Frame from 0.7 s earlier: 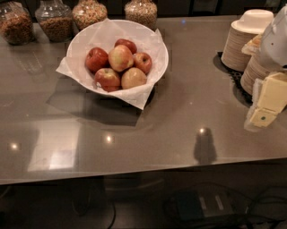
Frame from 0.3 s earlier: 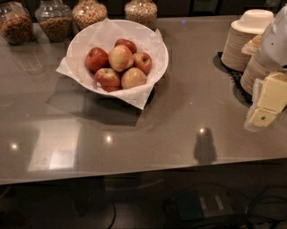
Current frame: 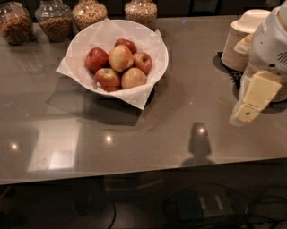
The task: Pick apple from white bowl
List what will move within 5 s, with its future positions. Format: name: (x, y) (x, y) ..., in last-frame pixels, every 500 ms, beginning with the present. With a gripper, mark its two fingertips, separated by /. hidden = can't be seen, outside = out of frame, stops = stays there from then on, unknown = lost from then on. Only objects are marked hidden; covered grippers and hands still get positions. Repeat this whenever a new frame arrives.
robot gripper: (235, 123)/(235, 49) (209, 113)/(217, 46) (182, 101)/(197, 38) (159, 91)/(176, 30) (143, 85)/(159, 26) (127, 78)/(142, 23) (118, 76)/(134, 23) (114, 74)/(127, 28) (110, 66)/(118, 40) (108, 70)/(117, 40) (107, 73)/(115, 43)

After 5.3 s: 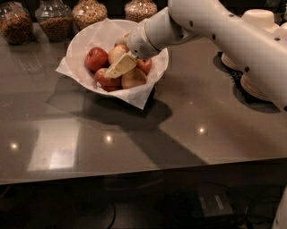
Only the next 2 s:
robot gripper: (106, 75)/(115, 45) (106, 76)/(115, 47) (108, 74)/(116, 46) (109, 71)/(117, 46) (111, 68)/(118, 45)

